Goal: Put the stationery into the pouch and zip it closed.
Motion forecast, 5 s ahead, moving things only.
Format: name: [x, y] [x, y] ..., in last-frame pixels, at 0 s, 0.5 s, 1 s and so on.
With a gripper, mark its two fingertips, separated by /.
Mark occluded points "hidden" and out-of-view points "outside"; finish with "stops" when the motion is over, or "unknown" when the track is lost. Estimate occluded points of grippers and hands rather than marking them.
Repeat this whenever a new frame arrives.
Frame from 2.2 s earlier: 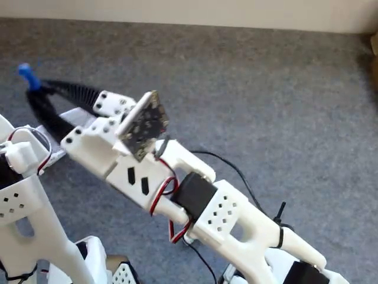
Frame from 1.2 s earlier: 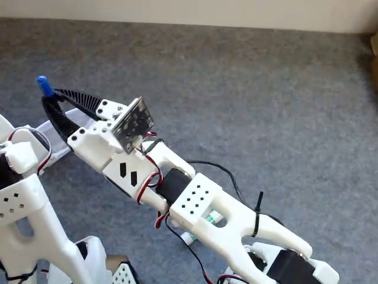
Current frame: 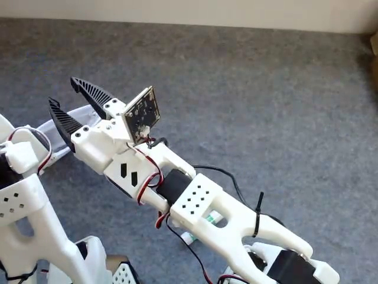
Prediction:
green and white glue stick: [203, 227] [203, 227] [203, 227] [203, 227] [203, 227] [203, 227] [203, 227] [202, 226] [198, 223] [193, 217] [193, 217]
right gripper: [50, 98]/[71, 78] [49, 94]/[56, 87] [76, 85]/[80, 82] [113, 92]/[116, 88] [154, 139]/[158, 136] [182, 174]/[191, 170] [203, 194]/[218, 190] [200, 212]/[225, 210] [187, 208]/[215, 207] [177, 192]/[206, 191] [171, 211]/[200, 209]

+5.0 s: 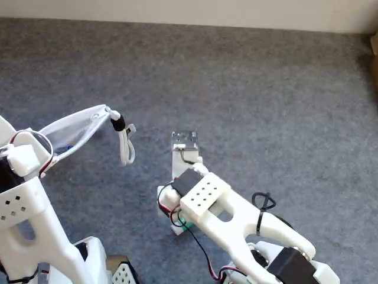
green and white glue stick: [193, 217] [193, 217] [191, 220] [189, 219] [188, 219] [188, 219] [189, 220] [190, 221] [191, 220] [188, 214] [186, 208]
right gripper: [171, 211]/[200, 209] [175, 217]/[204, 215] [176, 219]/[205, 216] [178, 211]/[206, 214] [181, 208]/[207, 212] [183, 207]/[207, 212] [184, 207]/[205, 211] [186, 207]/[202, 210] [186, 206]/[200, 208] [183, 200]/[197, 201] [179, 193]/[194, 193]

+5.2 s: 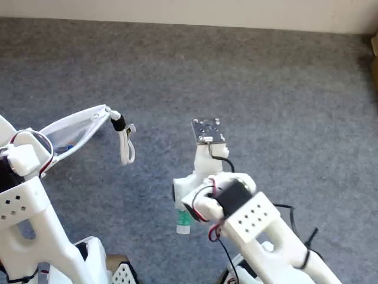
green and white glue stick: [185, 206] [167, 170] [151, 141] [138, 122] [125, 102] [103, 91] [82, 87] [69, 104] [62, 132] [60, 149] [63, 147]
right gripper: [178, 191]/[193, 191] [160, 154]/[179, 151] [145, 125]/[167, 120] [133, 108]/[157, 99] [120, 90]/[148, 79] [96, 75]/[122, 66] [74, 74]/[99, 62] [56, 98]/[77, 85] [57, 105]/[79, 86] [69, 109]/[93, 86] [91, 115]/[116, 95]

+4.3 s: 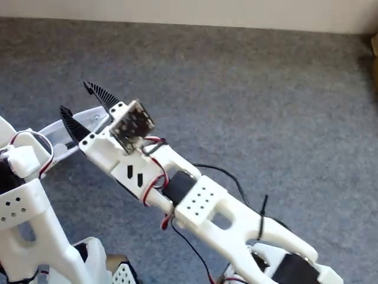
pen with blue cap: hidden hidden [80, 137] [80, 137] [80, 137] [80, 137] [80, 137] [80, 137] [80, 137] [90, 144] [100, 151]
green and white glue stick: [59, 150] [62, 148] [65, 146] [66, 145] [66, 145] [66, 145] [66, 145] [66, 145] [66, 145] [76, 146] [87, 147]
translucent white zipper pouch: [63, 137] [63, 137] [63, 137] [63, 137] [63, 137] [63, 137] [63, 137] [63, 137] [63, 137] [76, 142] [89, 147]
left gripper: [41, 160]/[45, 164] [41, 161]/[45, 164] [41, 161]/[45, 164] [41, 161]/[45, 164] [41, 161]/[45, 164] [41, 161]/[45, 164] [41, 161]/[45, 164] [41, 161]/[45, 164] [41, 161]/[45, 164] [53, 161]/[57, 163] [64, 162]/[68, 162]
right gripper: [61, 106]/[84, 82] [82, 113]/[107, 91] [104, 119]/[130, 100] [119, 136]/[141, 115] [116, 141]/[138, 121] [107, 128]/[129, 108] [105, 125]/[125, 106] [106, 124]/[116, 115] [110, 130]/[120, 118] [130, 155]/[141, 144] [150, 180]/[161, 170]

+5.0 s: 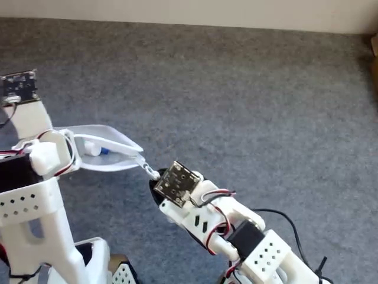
pen with blue cap: [100, 151] hidden hidden hidden hidden hidden hidden [182, 110] [180, 112] [179, 113] hidden
green and white glue stick: [87, 147] hidden hidden hidden hidden hidden hidden [196, 105] [196, 107] [196, 108] [196, 110]
translucent white zipper pouch: [89, 147] [109, 137] [129, 127] [143, 121] [152, 118] [162, 115] [176, 114] [193, 114] [193, 116] [194, 118] [196, 120]
left gripper: [64, 162]/[68, 162] [89, 151]/[94, 152] [115, 141]/[120, 143] [130, 137]/[142, 140] [139, 135]/[163, 143] [147, 134]/[184, 145] [140, 129]/[184, 142] [122, 121]/[169, 137] [135, 130]/[180, 153] [149, 139]/[190, 169] [158, 138]/[195, 170]
right gripper: [150, 180]/[161, 170] [151, 181]/[164, 170] [152, 182]/[168, 170] [152, 183]/[169, 171] [152, 184]/[169, 172] [152, 185]/[169, 173] [165, 176]/[182, 166] [185, 161]/[202, 153] [189, 160]/[206, 153] [194, 159]/[209, 152] [197, 157]/[213, 150]

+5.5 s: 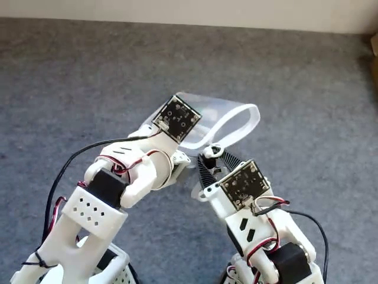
green and white glue stick: [198, 112] [197, 111] [192, 109] [192, 109] [192, 110] [192, 111] [191, 115] [189, 121] [184, 119] [182, 117] [181, 115]
translucent white zipper pouch: [199, 122] [197, 120] [195, 117] [196, 116] [196, 115] [196, 115] [198, 116] [198, 118] [195, 118] stops
left gripper: [163, 133]/[197, 162] [176, 141]/[189, 153] [180, 143]/[184, 146] [181, 143]/[184, 146] [181, 143]/[185, 146] [182, 143]/[185, 146] [177, 139]/[191, 149] [169, 132]/[199, 153] [168, 130]/[198, 151] [170, 131]/[199, 151] [173, 132]/[200, 152]
right gripper: [199, 155]/[217, 149] [199, 155]/[217, 148] [201, 154]/[219, 146] [212, 139]/[230, 132] [219, 127]/[237, 121] [226, 120]/[242, 115] [231, 120]/[246, 113] [225, 126]/[241, 118] [218, 131]/[234, 122] [213, 134]/[229, 125] [209, 138]/[224, 128]

